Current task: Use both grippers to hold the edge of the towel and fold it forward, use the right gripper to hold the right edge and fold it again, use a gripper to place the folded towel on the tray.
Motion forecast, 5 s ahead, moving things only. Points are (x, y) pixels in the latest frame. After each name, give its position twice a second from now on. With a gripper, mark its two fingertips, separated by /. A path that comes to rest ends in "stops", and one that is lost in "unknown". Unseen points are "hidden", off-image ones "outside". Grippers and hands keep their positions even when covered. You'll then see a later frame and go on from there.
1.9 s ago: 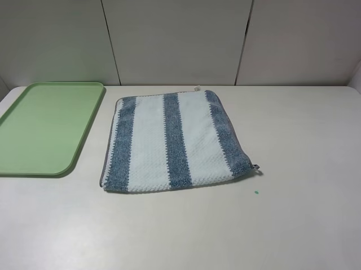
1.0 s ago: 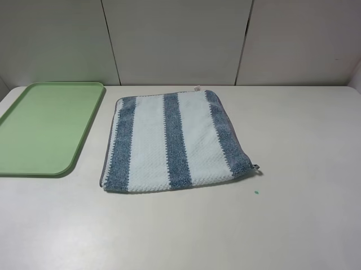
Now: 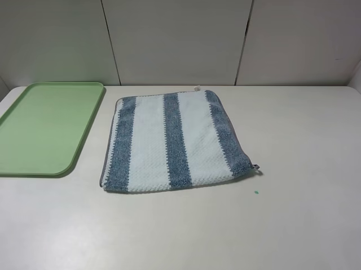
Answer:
left gripper: outside outside outside outside (9, 211)/(0, 149) (26, 204)/(25, 143) (43, 189)/(47, 132) (61, 173)/(66, 124) (79, 181)/(86, 136) (92, 189)/(102, 147) (102, 196)/(114, 156)
right gripper: outside outside outside outside (329, 154)/(354, 102) (292, 160)/(309, 103) (270, 161)/(272, 106) (257, 164)/(255, 116) (249, 167)/(246, 125) (245, 171)/(241, 131) (242, 173)/(239, 135)

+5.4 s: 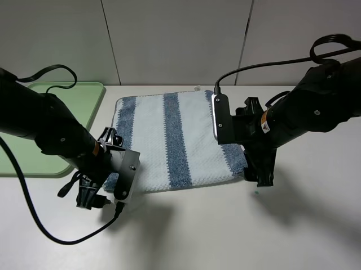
left gripper: (111, 202)/(124, 163) (115, 197)/(128, 162) (114, 194)/(124, 167) (115, 188)/(122, 172) (117, 183)/(119, 177) stops
right gripper: (239, 175)/(236, 138) (238, 175)/(236, 137) (238, 176)/(235, 138) (240, 177)/(235, 141) (241, 179)/(234, 144) (244, 182)/(236, 149) (246, 180)/(240, 149) (245, 180)/(242, 149) (244, 181)/(243, 150) (239, 184)/(237, 153) (232, 188)/(226, 156)

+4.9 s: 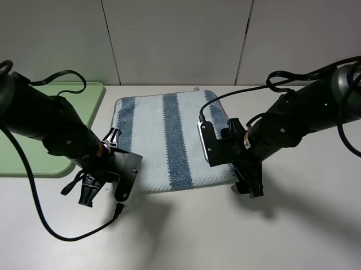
blue and white striped towel: (171, 142) (171, 142) (171, 142) (173, 143) (174, 143) (175, 143) (179, 142) (178, 136) (180, 135) (182, 140) (184, 144)
left gripper: (117, 182)/(119, 178) (117, 182)/(119, 178) (117, 182)/(119, 178) (117, 182)/(119, 178) (117, 182)/(119, 178) (117, 181)/(119, 177) (116, 173)/(118, 169) (110, 158)/(111, 154) (101, 152)/(102, 147) (106, 158)/(108, 154) (105, 157)/(106, 153)
right gripper: (232, 188)/(227, 156) (232, 188)/(225, 157) (232, 183)/(227, 163) (236, 177)/(233, 166) (240, 172)/(239, 168) (241, 172)/(239, 168) (247, 178)/(245, 174) (250, 163)/(248, 159) (261, 148)/(259, 144) (270, 146)/(270, 141) (275, 144)/(275, 139)

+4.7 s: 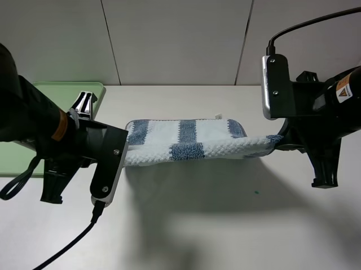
blue and white striped towel: (183, 142) (184, 145) (185, 147) (186, 150) (180, 153) (174, 153) (173, 152) (178, 151) (179, 151) stops
left gripper: (109, 161)/(110, 156) (102, 154)/(103, 150) (95, 147)/(96, 143) (103, 141)/(104, 136) (107, 140)/(108, 135) (107, 138)/(108, 134) (113, 133)/(115, 129) (119, 133)/(120, 129) (118, 132)/(120, 126) (115, 132)/(118, 119) (111, 129)/(116, 107)
right gripper: (275, 145)/(275, 140) (275, 144)/(275, 138) (275, 143)/(275, 137) (269, 146)/(269, 141) (258, 149)/(258, 145) (244, 146)/(244, 142) (237, 145)/(237, 141) (245, 138)/(245, 134) (246, 136)/(246, 132) (246, 136)/(246, 131) (244, 135)/(245, 124)

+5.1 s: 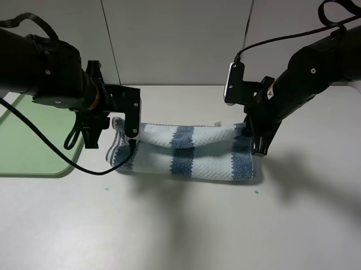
left gripper: (111, 128)/(115, 104) (110, 123)/(115, 97) (110, 122)/(115, 93) (111, 123)/(114, 91) (112, 124)/(113, 88) (111, 115)/(109, 77) (103, 106)/(98, 66) (101, 103)/(95, 63) stops
right gripper: (243, 135)/(244, 122) (232, 128)/(243, 115) (226, 125)/(242, 111) (224, 125)/(243, 109) (222, 125)/(244, 108) (224, 125)/(249, 109) (228, 131)/(255, 120) (226, 135)/(255, 124) (222, 136)/(254, 123) (206, 138)/(245, 128) (181, 146)/(224, 140)

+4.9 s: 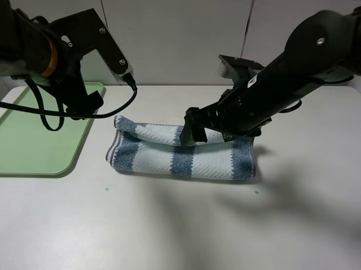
right gripper: (183, 144)/(227, 138) (170, 156)/(213, 149) (158, 156)/(201, 149) (151, 144)/(193, 138) (160, 133)/(199, 126) (183, 139)/(222, 133) (206, 150)/(246, 145) (212, 152)/(251, 150) (211, 158)/(249, 156) (218, 160)/(238, 158) (227, 160)/(233, 158)

